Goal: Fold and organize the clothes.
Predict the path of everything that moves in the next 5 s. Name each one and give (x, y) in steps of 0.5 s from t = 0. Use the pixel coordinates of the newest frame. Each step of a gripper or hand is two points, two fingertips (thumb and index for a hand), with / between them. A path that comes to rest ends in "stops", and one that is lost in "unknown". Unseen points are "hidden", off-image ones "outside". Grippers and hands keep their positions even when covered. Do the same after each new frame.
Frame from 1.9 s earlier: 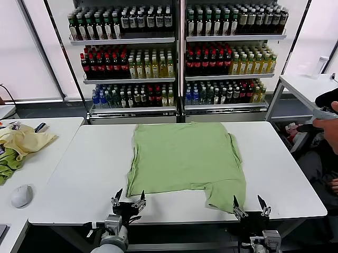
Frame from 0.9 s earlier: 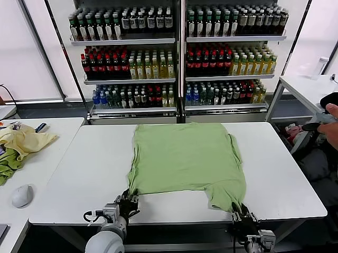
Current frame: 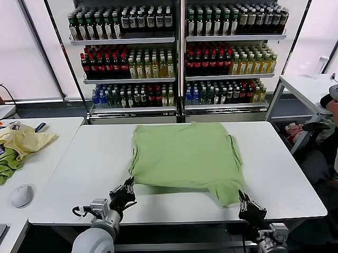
green shirt: (187, 159) (186, 151) (185, 149) (185, 148) (185, 148) (185, 148) (185, 148) (185, 150) (185, 159) (186, 167) (186, 174)
gray handheld controller: (335, 93) (326, 92) (321, 94) (320, 96) (320, 98) (320, 100) (320, 102) (321, 104) (320, 100) (320, 95) (317, 92)
operator's hand: (337, 89)/(327, 106) (330, 81)/(314, 103) (323, 82)/(307, 103) (323, 84)/(307, 105) (322, 86)/(307, 107) (322, 88)/(306, 109) (322, 90)/(307, 111) (322, 91)/(308, 113) (322, 87)/(307, 108) (323, 84)/(307, 104) (321, 81)/(305, 101)
robot's left gripper: (132, 179)/(133, 179) (135, 168)/(136, 168) (135, 158)/(137, 158) (134, 157)/(138, 157) (125, 159)/(141, 161) (127, 161)/(143, 162) (134, 164)/(139, 165) (134, 168)/(135, 168) (133, 181)/(134, 181) (118, 193)/(124, 193) (113, 178)/(131, 179)
robot's right gripper: (244, 184)/(242, 184) (243, 160)/(242, 160) (236, 149)/(235, 150) (233, 150)/(229, 150) (245, 153)/(230, 155) (247, 162)/(230, 164) (238, 166)/(233, 166) (239, 171)/(237, 171) (246, 182)/(244, 182) (253, 184)/(243, 185) (248, 158)/(227, 161)

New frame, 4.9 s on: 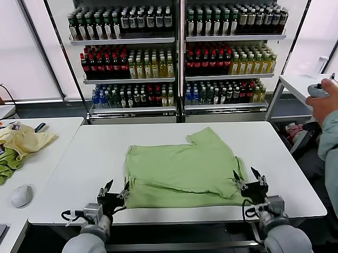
green shirt: (186, 174) (186, 174) (186, 174) (185, 174) (184, 174) (184, 174) (183, 176) (183, 178) (183, 181) (182, 184) (182, 184)
gray handheld controller: (319, 92) (309, 92) (300, 92) (297, 94) (298, 96) (306, 87) (314, 91) (321, 98) (325, 102) (326, 104) (321, 109)
operator's hand: (323, 81)/(306, 101) (312, 80)/(298, 100) (301, 80)/(289, 99) (297, 82)/(288, 101) (298, 84)/(290, 104) (306, 77)/(295, 97) (314, 80)/(302, 101) (322, 87)/(309, 108) (328, 91)/(312, 111) (334, 93)/(312, 112) (324, 99)/(308, 119)
robot's left gripper: (112, 183)/(128, 184) (120, 159)/(139, 160) (121, 148)/(138, 149) (122, 148)/(138, 148) (129, 150)/(136, 151) (132, 152)/(133, 152) (128, 147)/(129, 147) (128, 153)/(129, 153) (128, 170)/(130, 170) (121, 174)/(132, 176) (115, 181)/(136, 182)
robot's right gripper: (251, 163)/(231, 167) (235, 139)/(216, 141) (229, 130)/(212, 131) (220, 134)/(204, 135) (214, 140)/(207, 140) (211, 139)/(210, 139) (217, 134)/(215, 134) (227, 144)/(225, 144) (234, 163)/(231, 163) (238, 173)/(225, 174) (244, 177)/(223, 178)

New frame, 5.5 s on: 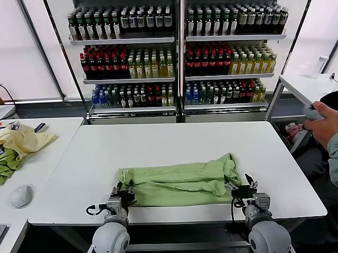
green shirt: (182, 184) (165, 184) (137, 180) (155, 180) (162, 179) (164, 180) (165, 181) (165, 181) (166, 181) (164, 180) (142, 176)
gray handheld controller: (316, 114) (299, 93) (334, 76) hidden hidden hidden (318, 103) (316, 110) (321, 110) (319, 108) (310, 92)
operator's hand: (315, 104)/(305, 125) (302, 82)/(286, 104) (337, 69)/(327, 91) outside outside outside (317, 96)/(307, 110) (313, 102)/(306, 118) (315, 104)/(311, 120) (305, 105)/(318, 115) (295, 88)/(312, 96)
robot's left gripper: (121, 183)/(132, 183) (108, 178)/(110, 178) (83, 160)/(84, 160) (128, 155)/(129, 155) (167, 161)/(168, 161) (184, 165)/(193, 165) (147, 168)/(166, 167) (122, 175)/(141, 171) (132, 177)/(145, 175) (139, 175)/(141, 174) (127, 170)/(128, 169)
robot's right gripper: (247, 176)/(226, 176) (249, 172)/(228, 173) (249, 172)/(228, 172) (250, 170)/(228, 171) (250, 169)/(229, 169) (251, 169)/(230, 169) (247, 169)/(226, 170) (247, 170)/(226, 170) (249, 170)/(229, 170) stops

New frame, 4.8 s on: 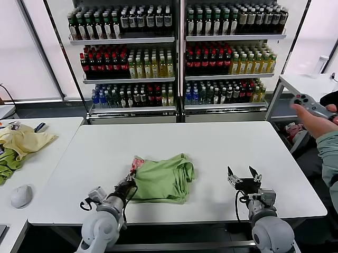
green shirt: (161, 180) (115, 170) (113, 164) (127, 161) (153, 163) (159, 164) (159, 164) (160, 163) (166, 160) (180, 154) (188, 151)
gray handheld controller: (313, 106) (306, 70) hidden hidden hidden hidden (331, 97) (332, 99) (333, 99) (334, 96) (335, 95)
operator's hand: (293, 105)/(327, 107) (298, 62)/(289, 80) outside outside outside outside (337, 93)/(318, 97) (337, 95)/(319, 99) (337, 96)/(321, 100) (337, 94)/(326, 98) (327, 98)/(321, 100)
robot's left gripper: (135, 173)/(137, 172) (96, 160)/(97, 159) (89, 143)/(90, 142) (144, 147)/(145, 147) (177, 153)/(183, 153) (173, 151)/(190, 152) (124, 159)/(146, 157) (104, 169)/(127, 167) (100, 174)/(123, 171) (102, 174)/(125, 171) (105, 175)/(128, 173)
robot's right gripper: (251, 169)/(230, 169) (251, 166)/(229, 166) (253, 165)/(232, 164) (258, 163)/(236, 162) (256, 161)/(235, 160) (238, 158)/(218, 158) (201, 154)/(183, 153) (189, 156)/(175, 156) (190, 153)/(187, 153) (206, 139)/(204, 140) (221, 135)/(208, 137)

